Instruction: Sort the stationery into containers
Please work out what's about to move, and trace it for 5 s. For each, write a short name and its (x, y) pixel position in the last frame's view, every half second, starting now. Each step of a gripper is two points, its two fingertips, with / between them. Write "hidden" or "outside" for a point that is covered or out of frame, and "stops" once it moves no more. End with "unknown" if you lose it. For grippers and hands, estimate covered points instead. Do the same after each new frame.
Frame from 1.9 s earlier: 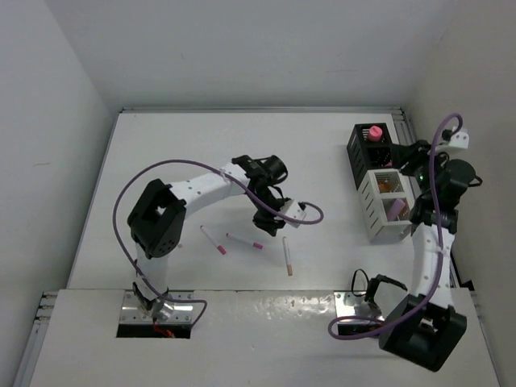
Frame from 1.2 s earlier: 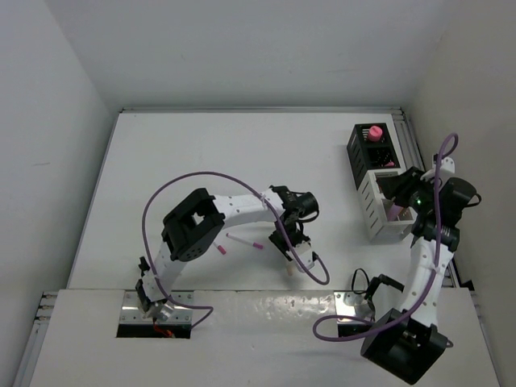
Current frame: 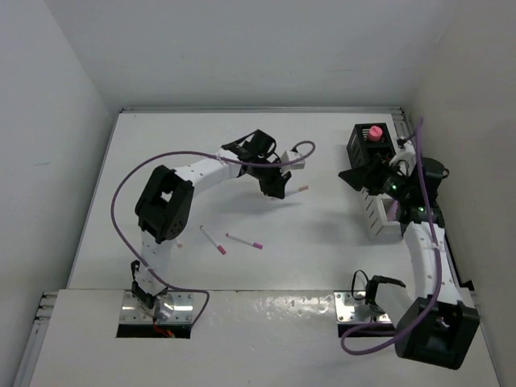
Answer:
white marker with peach cap: (289, 193) (300, 180) (303, 175) (347, 158) (386, 151) (383, 166) hidden hidden hidden hidden (383, 166)
white marker with magenta cap: (244, 241) (244, 241) (244, 241) (244, 241) (244, 241) (244, 241) (244, 241) (246, 239) (255, 220) (271, 185) (274, 183)
robot's left gripper: (284, 195)/(285, 198) (296, 183)/(297, 185) (297, 181)/(299, 185) (267, 157)/(280, 172) (253, 156)/(265, 176) (232, 223)/(231, 236) (236, 227)/(235, 240) (244, 237)/(243, 243) (254, 219)/(255, 222) (271, 184)/(272, 185) (274, 181)/(275, 183)
robot's right gripper: (341, 172)/(352, 175) (305, 167)/(315, 171) (309, 163)/(309, 163) (371, 140)/(372, 141) (396, 138)/(398, 139) (383, 144)/(395, 147) (366, 149)/(377, 150) (360, 153)/(371, 154) (335, 164)/(346, 165) (303, 163)/(313, 165) (285, 168)/(294, 171)

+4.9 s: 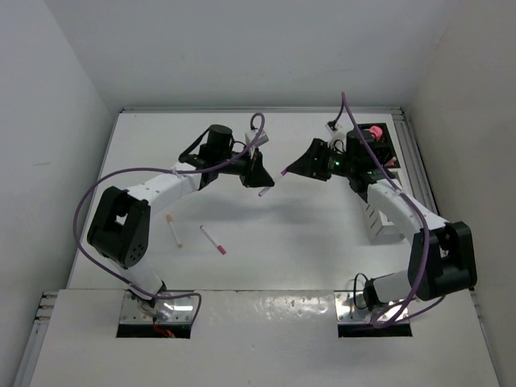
white marker with magenta cap: (273, 183) (275, 183) (337, 156) (384, 143) (384, 163) (384, 165) (384, 165) hidden hidden (384, 165) hidden
white marker with pink cap: (213, 240) (213, 240) (213, 240) (213, 240) (213, 240) (213, 240) (213, 240) (236, 224) (269, 195) (283, 183) (309, 166)
robot's left gripper: (274, 182)/(275, 183) (276, 181)/(276, 183) (247, 158)/(263, 172) (230, 154)/(250, 168) (225, 175)/(233, 197) (215, 216)/(212, 230) (213, 227)/(207, 240) (219, 230)/(219, 230) (268, 197)/(269, 198) (276, 191)/(277, 192) (263, 180)/(269, 192)
robot's right gripper: (288, 168)/(297, 171) (283, 167)/(285, 167) (331, 147)/(332, 147) (399, 125)/(401, 126) (383, 141)/(398, 144) (376, 135)/(391, 138) (375, 139)/(390, 142) (364, 147)/(378, 151) (310, 163)/(323, 164) (281, 169)/(292, 169) (299, 158)/(301, 159)

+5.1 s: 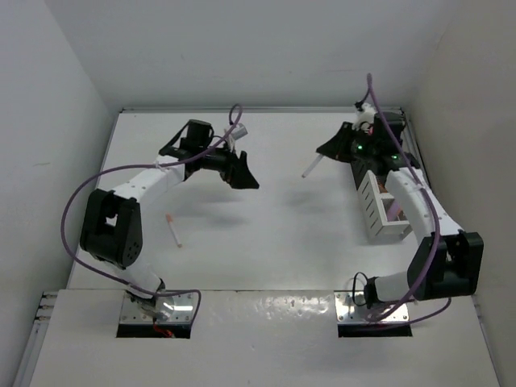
white marker with pink cap: (316, 161) (381, 138) (386, 152) (382, 163) (382, 164) (382, 164) (382, 164) (382, 164) (382, 164) hidden hidden
white marker with orange cap: (174, 231) (174, 231) (174, 231) (174, 231) (174, 231) (207, 208) (245, 194) (245, 194) (248, 194) (262, 188) (277, 173)
robot's left gripper: (250, 174)/(259, 185) (195, 167)/(217, 177) (165, 192)/(190, 195) (161, 217)/(179, 214) (169, 226)/(177, 224) (225, 193)/(227, 194) (247, 188)/(256, 199) (232, 194)/(238, 202) (235, 197)/(236, 199) (254, 192)/(255, 194) (267, 181)/(268, 182)
robot's right gripper: (318, 150)/(320, 150) (387, 125)/(390, 126) (387, 133)/(398, 134) (381, 137)/(395, 139) (380, 136)/(394, 139) (378, 137)/(392, 140) (378, 139)/(392, 141) (373, 144)/(387, 146) (367, 148)/(381, 149) (334, 153)/(347, 158) (292, 156)/(302, 162)

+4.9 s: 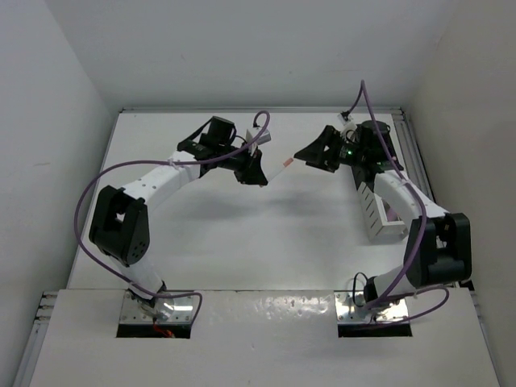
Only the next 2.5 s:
white marker with orange cap: (277, 173) (278, 173) (310, 158) (392, 138) hidden hidden
robot's left gripper: (267, 180)/(267, 182) (269, 182)/(269, 183) (248, 166)/(263, 178) (211, 155)/(232, 163) (181, 155)/(204, 160) (141, 162)/(167, 166)
robot's right gripper: (295, 155)/(305, 162) (283, 162)/(285, 164) (311, 151)/(312, 152) (402, 128)/(405, 129) (380, 142)/(399, 143) (368, 147)/(391, 147)

